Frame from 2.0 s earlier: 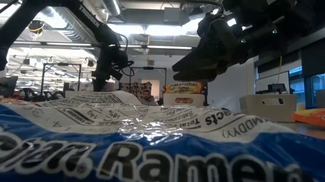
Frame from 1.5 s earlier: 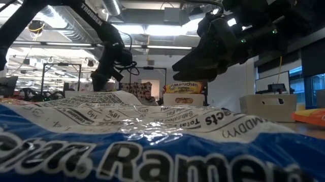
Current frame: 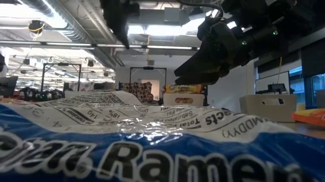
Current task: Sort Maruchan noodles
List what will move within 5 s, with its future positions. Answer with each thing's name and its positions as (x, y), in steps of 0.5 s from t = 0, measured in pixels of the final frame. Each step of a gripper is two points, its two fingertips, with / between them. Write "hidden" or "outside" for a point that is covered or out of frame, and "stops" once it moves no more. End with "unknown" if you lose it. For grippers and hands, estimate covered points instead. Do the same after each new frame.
blue soy sauce ramen packet: (150, 144) (150, 144) (150, 144) (150, 144) (138, 135) (113, 126) (122, 125) (136, 124) (139, 121) (136, 120) (129, 124)
robot's left gripper: (128, 47)/(127, 45) (135, 36)/(130, 31) (120, 43)/(107, 30) (110, 71)/(82, 48) (123, 109)/(106, 101) (128, 80)/(122, 71) (119, 109)/(115, 112) (122, 119)/(123, 121) (124, 117)/(125, 118) (122, 87)/(120, 80) (111, 42)/(107, 29)
robot's right gripper: (174, 75)/(176, 83) (173, 70)/(174, 82) (177, 22)/(171, 47) outside/(157, 50) (164, 118)/(162, 106) (148, 69)/(153, 63) (141, 135)/(140, 103) (149, 144)/(146, 108) (152, 138)/(150, 119) (137, 103)/(139, 92) (131, 32)/(132, 37)

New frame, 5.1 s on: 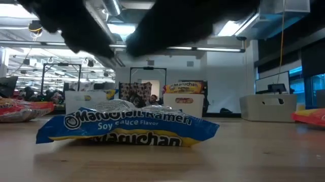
blue soy sauce ramen packet: (127, 124) (130, 124) (132, 121) (123, 124) (123, 124) (123, 124) (127, 123) (131, 122) (134, 120) (137, 119) (139, 98)
robot's left gripper: (113, 55)/(110, 46) (116, 96)/(115, 95) (118, 94)/(117, 93) (119, 55)/(116, 46) (114, 59)/(109, 50) (116, 61)/(111, 50) (107, 104)/(101, 102) (112, 122)/(107, 124) (115, 120)/(110, 122) (113, 119)/(106, 121) (100, 54)/(88, 40)
robot's right gripper: (129, 52)/(131, 57) (130, 134)/(131, 117) (137, 126)/(137, 125) (143, 53)/(143, 53) (172, 67)/(172, 67) (209, 116)/(205, 109) (196, 92)/(196, 101) (185, 105)/(195, 131) (165, 111)/(183, 139) (139, 112)/(156, 138) (135, 97)/(144, 115)

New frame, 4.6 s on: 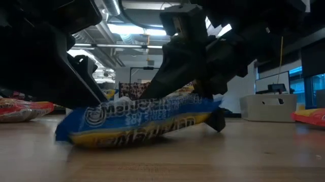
blue soy sauce ramen packet: (138, 119) (139, 92) (151, 82) (155, 72) (142, 56) (135, 53) (126, 36) (119, 21) (118, 33) (116, 45) (134, 24)
robot's left gripper: (113, 115)/(105, 117) (93, 38)/(78, 22) (85, 24)/(70, 5) (97, 26)/(89, 9) (115, 32)/(109, 13) (120, 38)/(115, 21) (119, 39)/(115, 30) (108, 17)/(104, 10) (107, 33)/(103, 42) (110, 36)/(106, 46) (119, 11)/(116, 22)
robot's right gripper: (139, 112)/(153, 134) (138, 87)/(145, 104) (162, 69)/(161, 65) (171, 77)/(169, 68) (147, 50)/(148, 48) (139, 41)/(142, 42) (129, 24)/(133, 28) outside/(176, 8) (213, 42)/(209, 54) (197, 40)/(197, 54) outside/(170, 14)

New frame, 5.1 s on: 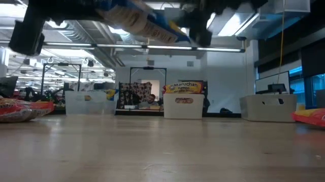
blue soy sauce ramen packet: (138, 19) (145, 19) (147, 10) (151, 12) (159, 8) (171, 18) (181, 58) (189, 74) (197, 75) (197, 77) (188, 75)
robot's left gripper: (122, 6)/(119, 18) outside/(123, 10) outside/(125, 5) outside/(130, 9) outside/(125, 3) outside (138, 12)/(141, 9) (168, 30)/(169, 18) (168, 49)/(172, 40) (171, 36)/(173, 25) (152, 40)/(150, 27)
robot's right gripper: outside/(166, 24) (156, 7)/(157, 35) outside/(150, 27) outside/(143, 19) outside/(145, 10) outside (182, 54)/(181, 61) (195, 74)/(193, 77) (203, 67)/(200, 71) (200, 66)/(197, 70) (192, 64)/(190, 67)

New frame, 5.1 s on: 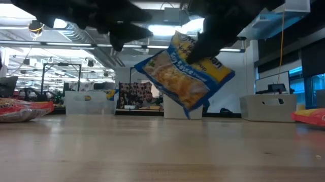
blue soy sauce ramen packet: (185, 74) (165, 83) (153, 76) (154, 71) (152, 59) (143, 37) (142, 19) (144, 19) (147, 33) (149, 46) (135, 51)
robot's left gripper: (152, 32)/(151, 18) (162, 40)/(162, 28) (160, 59)/(160, 50) (159, 57)/(159, 50) (157, 38)/(155, 31) (139, 15)/(137, 6) outside (142, 1)/outside (142, 1)/outside (124, 21)/(121, 11) (135, 32)/(131, 20)
robot's right gripper: (186, 63)/(185, 66) (165, 73)/(165, 75) (155, 61)/(155, 64) (155, 58)/(154, 62) (191, 41)/(185, 52) (193, 19)/(187, 34) (177, 13)/(176, 27) (156, 13)/(156, 27) (154, 17)/(154, 22) (160, 49)/(161, 53) (144, 54)/(145, 57)

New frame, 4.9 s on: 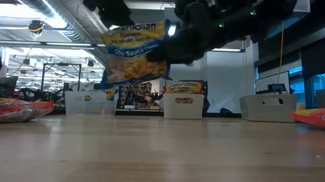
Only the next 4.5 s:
blue soy sauce ramen packet: (136, 53) (130, 45) (127, 46) (104, 49) (98, 64) (100, 78) (102, 90) (103, 97) (100, 101) (98, 102)
robot's left gripper: (133, 27)/(129, 15) (137, 42)/(132, 31) (131, 38)/(128, 33) (102, 42)/(100, 43) (102, 62)/(100, 62) (104, 80)/(103, 80) (106, 86)/(105, 87) (106, 94)/(106, 94) (105, 96)/(105, 96) (101, 92)/(101, 94)
robot's right gripper: (147, 58)/(148, 61) (141, 50)/(143, 53) (143, 45)/(145, 52) (171, 53)/(170, 61) (171, 47)/(171, 57) (173, 51)/(172, 60) (173, 51)/(172, 60) (173, 51)/(173, 61) (173, 49)/(172, 60) (173, 48)/(172, 59)

